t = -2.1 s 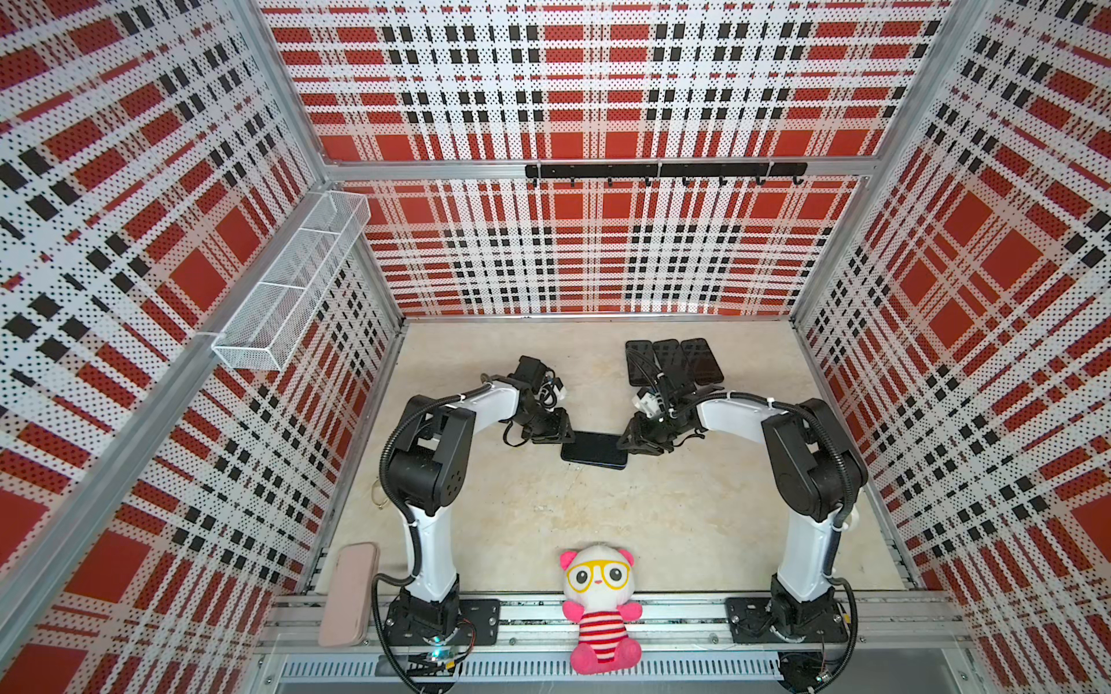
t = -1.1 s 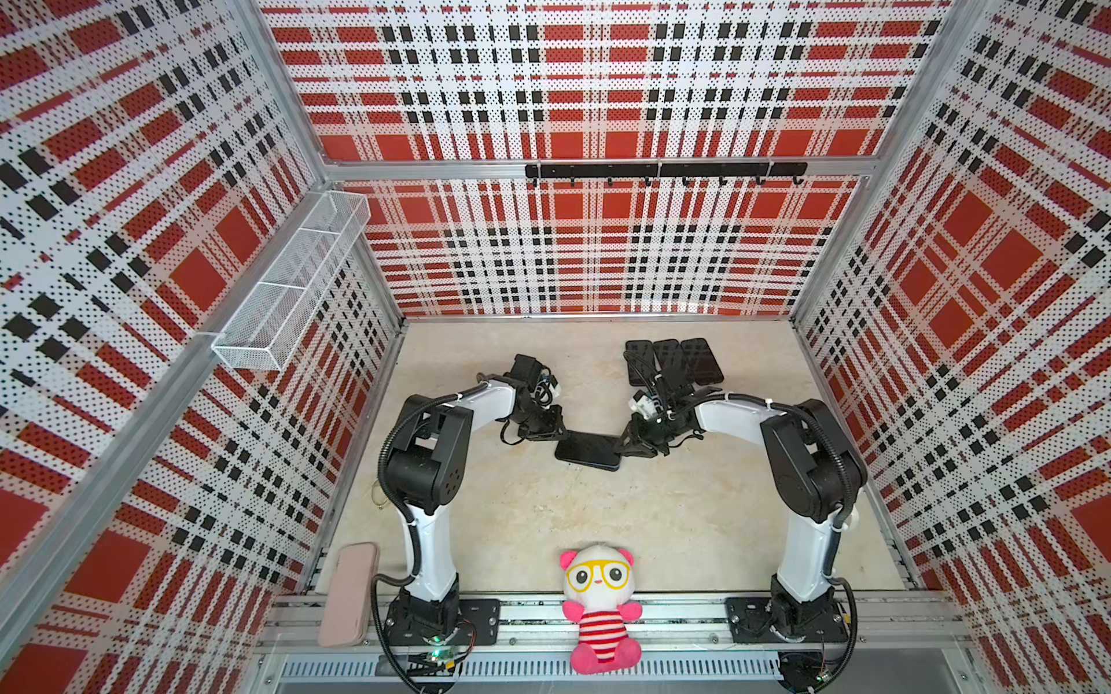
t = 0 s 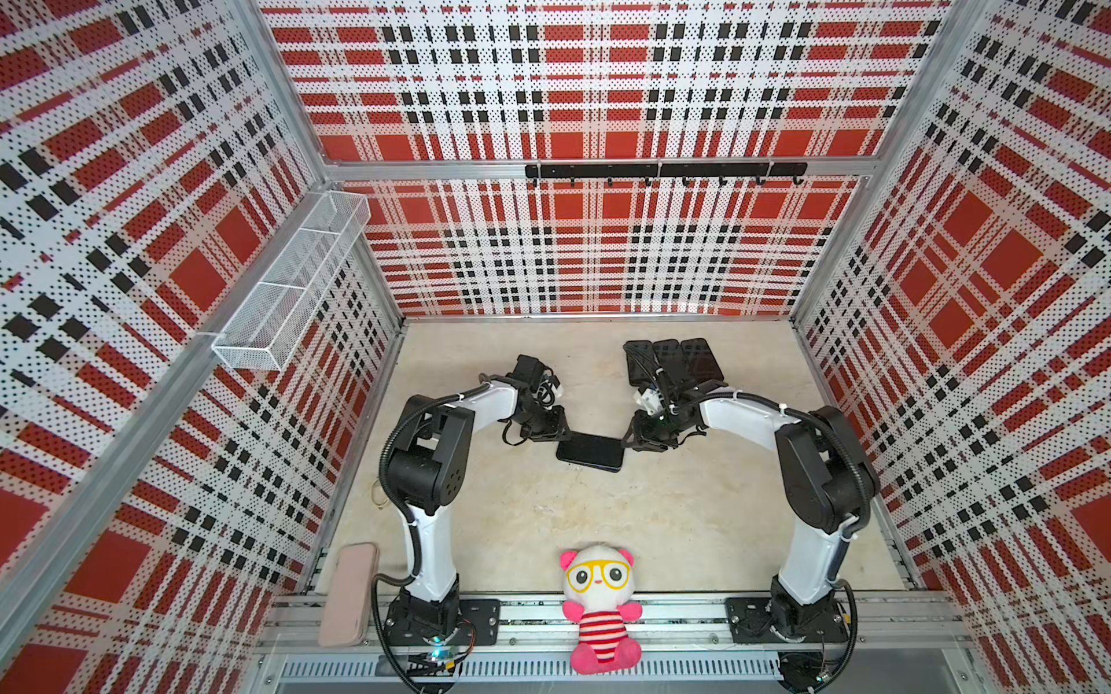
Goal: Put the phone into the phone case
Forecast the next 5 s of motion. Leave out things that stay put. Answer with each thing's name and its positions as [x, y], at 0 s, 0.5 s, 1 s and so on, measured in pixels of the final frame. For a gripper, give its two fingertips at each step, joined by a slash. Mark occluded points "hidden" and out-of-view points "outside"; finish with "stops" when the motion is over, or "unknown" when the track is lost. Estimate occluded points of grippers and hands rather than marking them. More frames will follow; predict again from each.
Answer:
black smartphone: [590, 451] [590, 451] [591, 451] [592, 451] [591, 451] [590, 451] [589, 451] [605, 455] [617, 459] stops
black phone case: [590, 451] [590, 451] [591, 451] [592, 451] [591, 451] [590, 451] [589, 451] [605, 455] [617, 459] stops
robot's left gripper: [562, 438]/[572, 437] [562, 438]/[572, 437] [562, 439]/[575, 437] [562, 439]/[573, 437] [563, 439]/[574, 438] [562, 441]/[572, 439] [562, 441]/[572, 438] [562, 441]/[572, 438] [587, 466]/[597, 463] [584, 453]/[596, 448] [588, 458]/[599, 454]
robot's right gripper: [622, 445]/[632, 448] [621, 454]/[627, 456] [613, 459]/[618, 461] [624, 458]/[630, 460] [619, 464]/[623, 466] [619, 470]/[622, 471] [620, 472]/[623, 472] [620, 469]/[626, 469] [650, 425]/[668, 425] [662, 433]/[673, 432] [654, 445]/[662, 444]

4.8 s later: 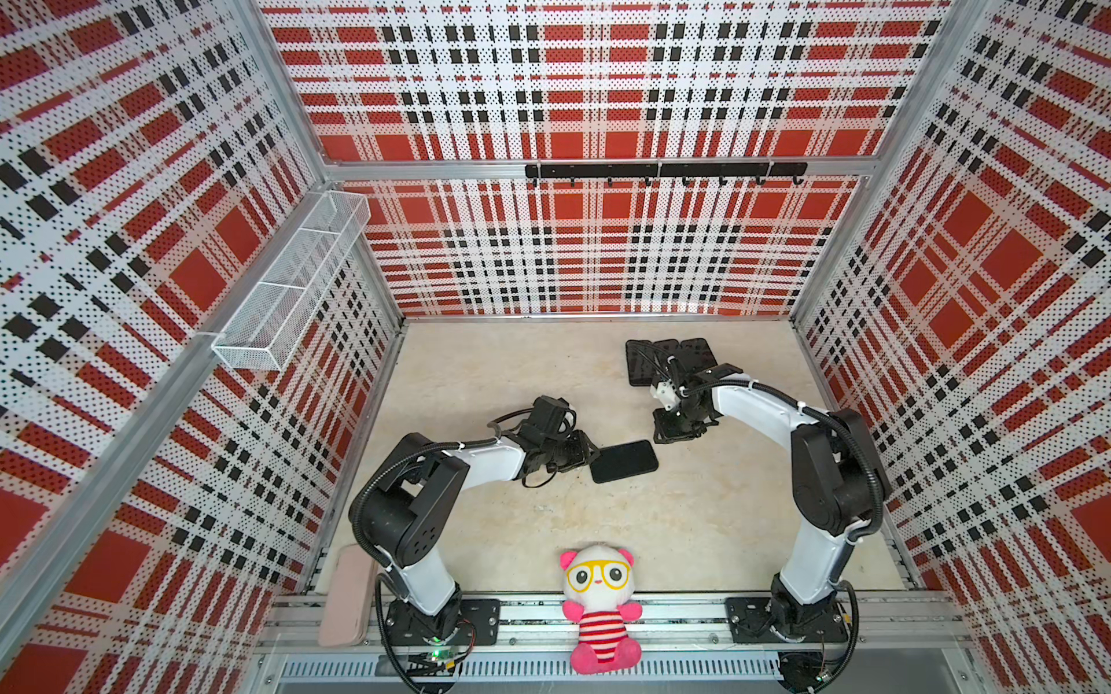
robot's left gripper: [587, 457]/[599, 453] [589, 457]/[599, 453] [590, 460]/[599, 457] [590, 459]/[598, 456] [591, 451]/[598, 448] [601, 453]/[608, 451] [586, 446]/[602, 442] [572, 458]/[605, 448] [570, 460]/[604, 449] [566, 456]/[602, 447] [589, 458]/[629, 462]
robot's right gripper: [656, 441]/[666, 439] [648, 443]/[655, 442] [648, 445]/[653, 444] [647, 450]/[652, 450] [633, 446]/[637, 446] [611, 438]/[616, 438] [661, 428]/[665, 428] [661, 437]/[664, 436] [659, 453]/[662, 452] [630, 478]/[634, 478] [652, 435]/[685, 434]

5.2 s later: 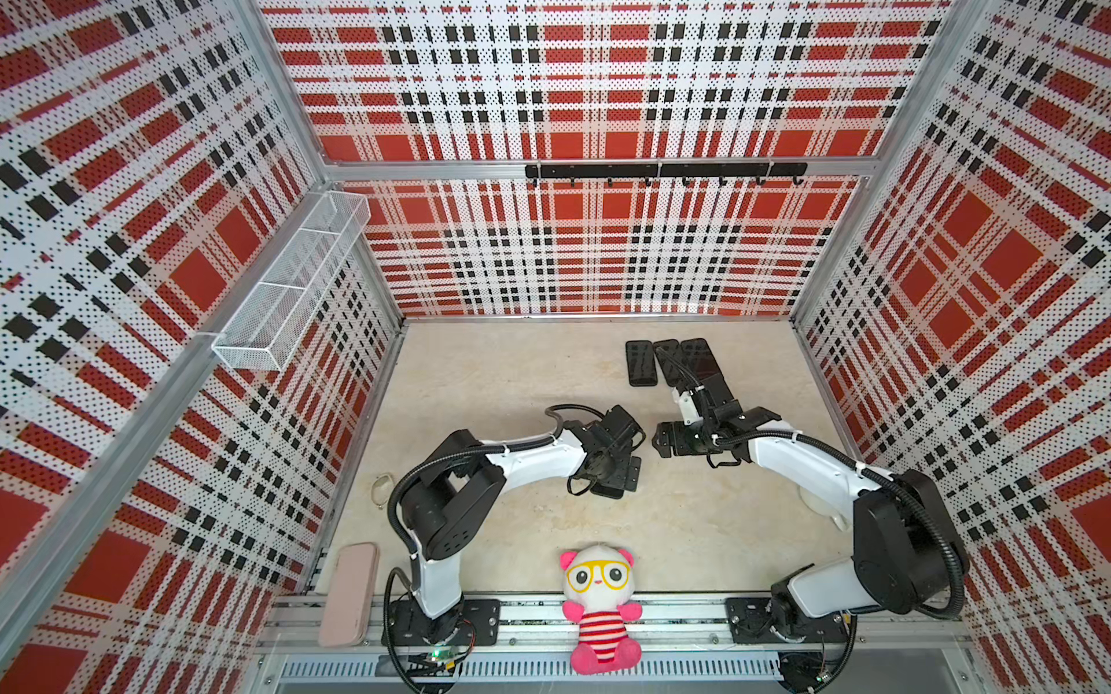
black smartphone: [611, 467] [613, 467] [614, 458] [609, 418] [602, 370] stops
black phone case: [611, 467] [613, 467] [614, 458] [609, 418] [602, 370] stops
robot's left gripper: [590, 469]/[631, 477] [595, 468]/[631, 477] [596, 462]/[627, 471] [584, 396]/[613, 396] [587, 373]/[614, 371] [590, 366]/[624, 363] [593, 365]/[624, 359] [594, 364]/[623, 358] [594, 364]/[624, 358] [587, 366]/[617, 358] [504, 349]/[542, 339]
robot's right gripper: [655, 442]/[689, 440] [663, 442]/[698, 441] [671, 433]/[706, 433] [674, 431]/[709, 432] [680, 433]/[716, 434] [702, 363]/[723, 372] [698, 333]/[720, 346] [695, 343]/[716, 358] [687, 345]/[706, 359] [680, 348]/[700, 361] [707, 350]/[741, 357]

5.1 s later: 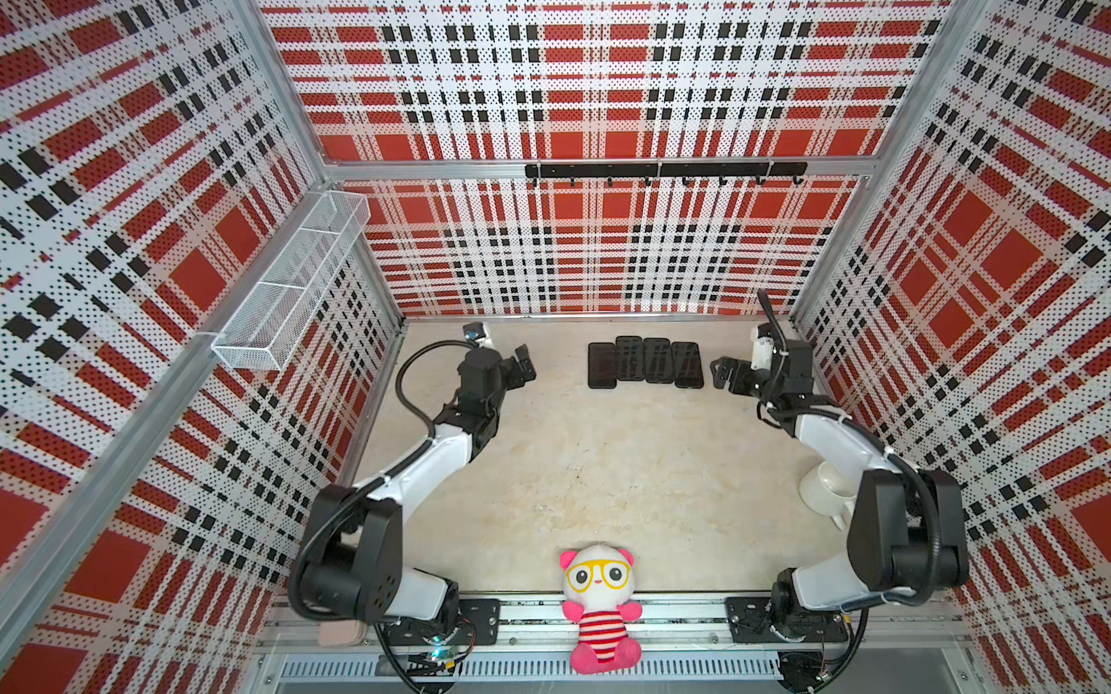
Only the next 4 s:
robot's left gripper: [484, 359]/[524, 348] [424, 414]/[465, 394] [414, 397]/[456, 378] [410, 407]/[454, 390] stops
robot's right gripper: [714, 365]/[752, 371] [734, 414]/[776, 421] [735, 401]/[778, 407] [730, 402]/[774, 405] [730, 401]/[774, 404] [731, 401]/[775, 405] [730, 401]/[774, 404] [750, 355]/[798, 360] [729, 410]/[772, 413]

